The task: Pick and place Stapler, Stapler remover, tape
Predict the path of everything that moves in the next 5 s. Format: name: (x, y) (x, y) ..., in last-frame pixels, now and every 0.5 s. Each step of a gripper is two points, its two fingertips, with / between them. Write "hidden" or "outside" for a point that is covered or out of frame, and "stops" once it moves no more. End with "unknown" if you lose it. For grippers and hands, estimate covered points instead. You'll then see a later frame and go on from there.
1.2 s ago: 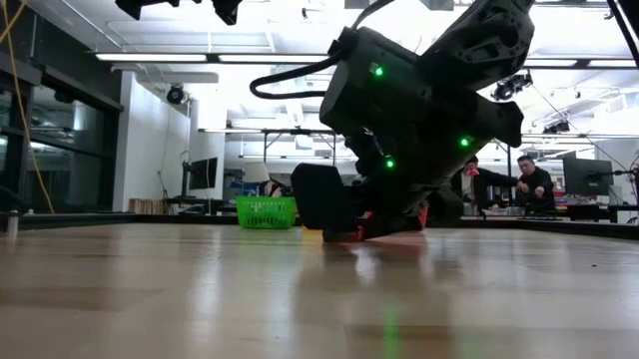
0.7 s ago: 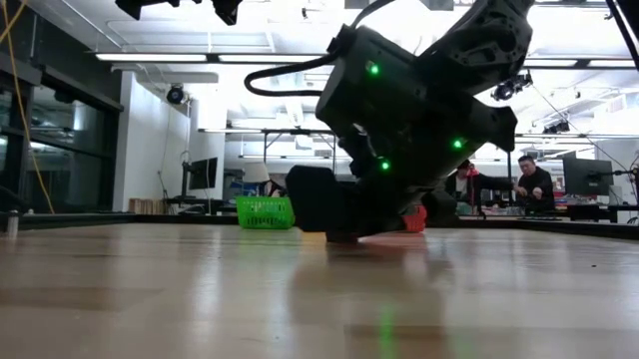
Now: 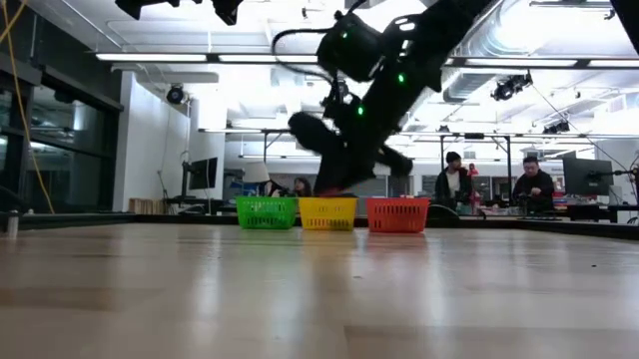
red and black staple remover: (334, 188) (342, 175) (342, 178) (342, 181) (342, 183) hidden hidden hidden hidden hidden hidden
robot's left gripper: outside outside (268, 4)/outside (268, 4)/outside (268, 0)/outside outside outside outside (142, 9)/outside (172, 57)/(156, 41) (179, 99)/(167, 86)
robot's right gripper: (318, 198)/(325, 199) (332, 177)/(335, 179) (337, 169)/(338, 170) (333, 184)/(335, 184) (334, 185)/(343, 190) (338, 125)/(349, 143) (398, 47)/(402, 80) (466, 36)/(457, 74) (489, 55)/(478, 90) (494, 80)/(486, 112) (494, 83)/(486, 113)

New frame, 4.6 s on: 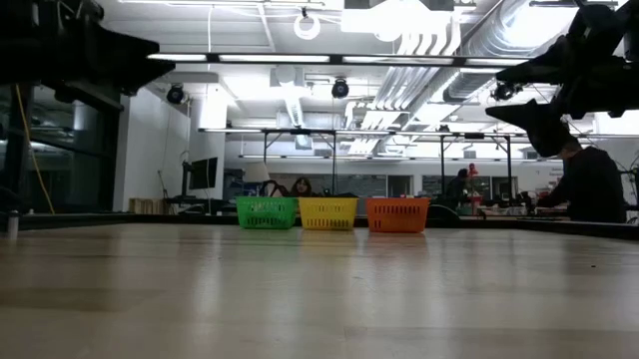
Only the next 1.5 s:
robot's left gripper: (176, 65)/(160, 50) (178, 103)/(165, 90) (177, 110)/(156, 121) (177, 110)/(156, 122)

